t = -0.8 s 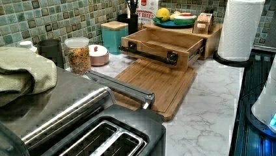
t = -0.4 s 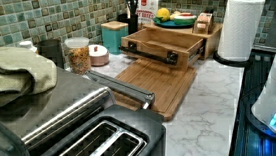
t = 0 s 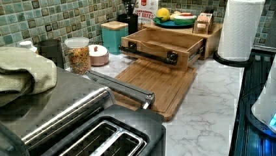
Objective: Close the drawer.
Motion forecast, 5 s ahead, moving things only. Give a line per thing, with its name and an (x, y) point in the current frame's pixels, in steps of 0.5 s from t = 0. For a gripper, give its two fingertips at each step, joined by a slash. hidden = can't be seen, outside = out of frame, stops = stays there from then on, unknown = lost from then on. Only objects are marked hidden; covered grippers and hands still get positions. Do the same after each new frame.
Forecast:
wooden drawer with black handle: (161, 48) (161, 48) (161, 48) (161, 48) (161, 48) (161, 48) (162, 48) (165, 46) (170, 44) (175, 41) (175, 41)
black robot gripper: (129, 16)/(131, 16) (128, 28)/(131, 28) (127, 44)/(129, 44) (128, 53)/(130, 53) (129, 61)/(132, 61) (135, 63)/(138, 62) (141, 63)/(144, 63) (148, 60)/(151, 59) (156, 54)/(159, 54) (164, 48)/(167, 48) (164, 47)/(167, 47)

